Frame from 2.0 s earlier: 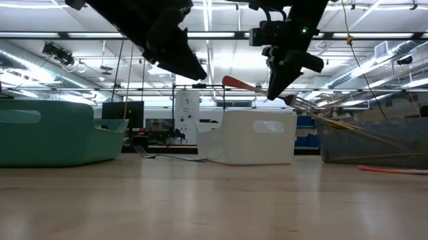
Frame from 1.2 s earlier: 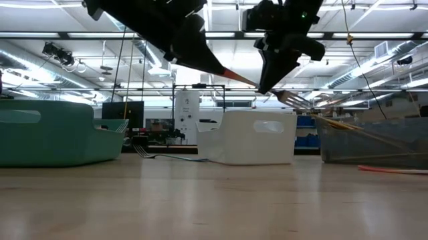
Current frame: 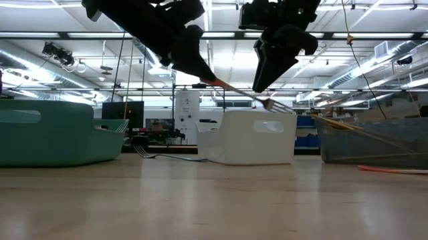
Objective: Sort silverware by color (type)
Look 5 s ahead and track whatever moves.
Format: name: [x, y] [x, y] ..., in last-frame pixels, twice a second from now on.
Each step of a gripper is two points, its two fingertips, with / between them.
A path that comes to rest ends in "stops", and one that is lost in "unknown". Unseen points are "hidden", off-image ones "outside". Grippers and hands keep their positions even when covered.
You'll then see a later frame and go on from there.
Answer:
orange-handled fork: [249, 95] [225, 81] [181, 82] [136, 84] [98, 85] [87, 87] [76, 89] [67, 97] [62, 120] hidden hidden
robot's left gripper: [214, 78]/[215, 78] [194, 65]/[195, 66] [159, 51]/[160, 51] [107, 52]/[107, 52] [58, 59]/[58, 59] [40, 55]/[40, 54] [36, 56]/[36, 56] [39, 66]/[39, 66] [34, 70]/[33, 66] [46, 93]/[49, 95] [62, 113]/[65, 115]
robot's right gripper: [258, 91]/[256, 90] [260, 66]/[260, 65] [268, 77]/[267, 76] [268, 81]/[268, 79] [266, 80]/[266, 79] [266, 80]/[266, 79] [266, 80]/[265, 79] [265, 79]/[265, 79] [263, 78]/[263, 78] [259, 76]/[259, 76] [259, 76]/[259, 76]

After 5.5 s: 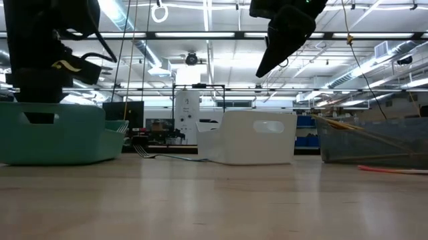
robot's left gripper: [44, 136]/[46, 139] [72, 116]/[74, 118] [105, 108]/[103, 107] [153, 80]/[150, 75] [171, 61]/[167, 55] [186, 66]/[183, 63] [185, 85]/[185, 83] stops
robot's right gripper: [259, 76]/[259, 76] [257, 75]/[257, 75] [256, 73]/[256, 74] [262, 89]/[261, 91] [271, 91]/[268, 93] [301, 97]/[295, 101] [337, 102]/[332, 107] [419, 134]/[407, 137] outside outside outside

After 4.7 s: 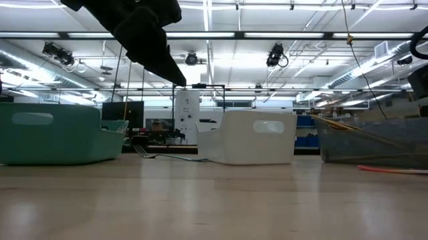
orange-handled fork: hidden hidden hidden hidden hidden hidden hidden [423, 160] [417, 142] [389, 115] [346, 102]
robot's left gripper: [185, 85]/[185, 83] [185, 85]/[185, 83] [185, 85]/[184, 83] [186, 82]/[183, 77] [185, 82]/[183, 77] [186, 82]/[183, 77] [185, 82]/[183, 77] [185, 82]/[183, 77] [202, 81]/[199, 74] [224, 68]/[218, 77] [233, 48]/[223, 67]
robot's right gripper: outside outside outside outside outside outside outside outside outside [407, 123]/[407, 124] [330, 103]/[330, 103]

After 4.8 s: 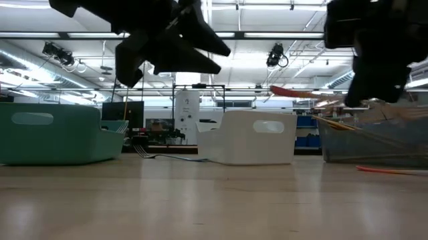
orange-handled fork: [356, 102] [330, 102] [304, 79] [292, 85] [280, 91] [253, 83] [203, 61] [157, 57] [114, 72] [80, 88] [74, 97]
robot's left gripper: [228, 54]/[220, 71] [252, 53]/[243, 72] [277, 68]/[267, 92] [270, 79]/[269, 82] [264, 88]/[263, 89] [227, 97]/[227, 97] [188, 75]/[188, 75] [145, 67]/[145, 67] [111, 79]/[111, 79] [74, 99]/[75, 99] [72, 109]/[73, 108]
robot's right gripper: [350, 106]/[350, 106] [311, 103]/[311, 103] [290, 78]/[290, 79] [284, 80]/[284, 81] [278, 66]/[277, 81] [271, 46]/[268, 64] [269, 43]/[267, 58] [265, 50]/[264, 62] stops

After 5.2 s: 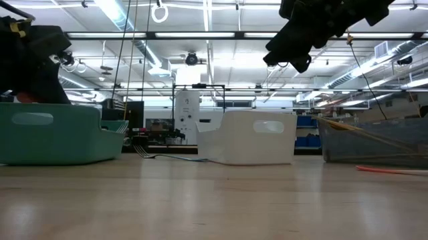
white plastic bin: [247, 138] [247, 138] [247, 138] [247, 138] [247, 138] [247, 138] [247, 138] [247, 138] [247, 138] [247, 138] [265, 139]
robot's left gripper: [71, 112]/[71, 111] [60, 128]/[61, 128] [56, 133]/[59, 133] [61, 120]/[70, 120] [94, 110]/[98, 110] [132, 111]/[136, 110] [152, 109]/[154, 109] [166, 106]/[163, 108] [173, 130]/[168, 133] [166, 155]/[162, 158] [163, 159]/[162, 159]
robot's right gripper: [266, 49]/[264, 61] [268, 46]/[266, 58] [265, 56]/[263, 67] [264, 56]/[262, 67] [262, 58]/[261, 69] [263, 55]/[262, 65] [259, 53]/[258, 63] [248, 71]/[247, 81] [244, 64]/[244, 75] [243, 57]/[242, 69] [243, 58]/[242, 69]

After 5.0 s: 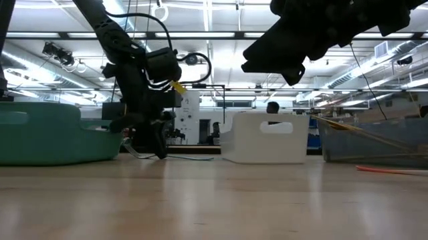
blue-handled fork: [168, 156] [178, 143] [201, 106] [221, 64] [227, 43] [229, 35] [230, 34] [237, 41] [252, 62] [266, 82] [275, 94]
robot's left gripper: [163, 159]/[162, 159] [171, 149]/[170, 150] [183, 114]/[183, 115] [223, 68]/[223, 68] [234, 33]/[235, 33] [236, 26]/[236, 26] [236, 25]/[237, 24] [235, 29]/[237, 28] [220, 55]/[223, 53] [202, 73]/[203, 71] [189, 76]/[189, 73]
robot's right gripper: [243, 58]/[242, 69] [247, 68]/[246, 78] [266, 62]/[267, 70] [249, 52]/[254, 57] [240, 20]/[251, 28] [236, 9]/[244, 17] [238, 16]/[238, 16] [237, 18]/[237, 19] [240, 62]/[240, 63] [254, 83]/[254, 83] [268, 98]/[268, 99]

